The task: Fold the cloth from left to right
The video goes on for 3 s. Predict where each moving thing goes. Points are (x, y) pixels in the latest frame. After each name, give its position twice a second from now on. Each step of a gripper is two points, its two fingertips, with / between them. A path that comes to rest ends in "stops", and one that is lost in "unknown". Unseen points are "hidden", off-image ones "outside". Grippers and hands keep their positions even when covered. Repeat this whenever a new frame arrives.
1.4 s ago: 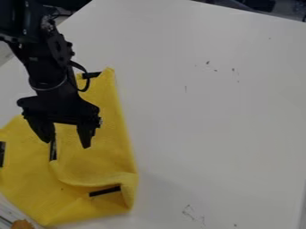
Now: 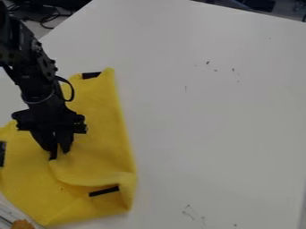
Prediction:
yellow cloth: (71, 155) (84, 151) (97, 148) (109, 145) (124, 141) (140, 138) (156, 134)
robot gripper: (51, 151)/(66, 152) (75, 142)/(87, 143) (99, 132)/(109, 133) (123, 123)/(130, 124) (138, 119)/(153, 122) (151, 117)/(176, 123) (164, 114)/(199, 123)

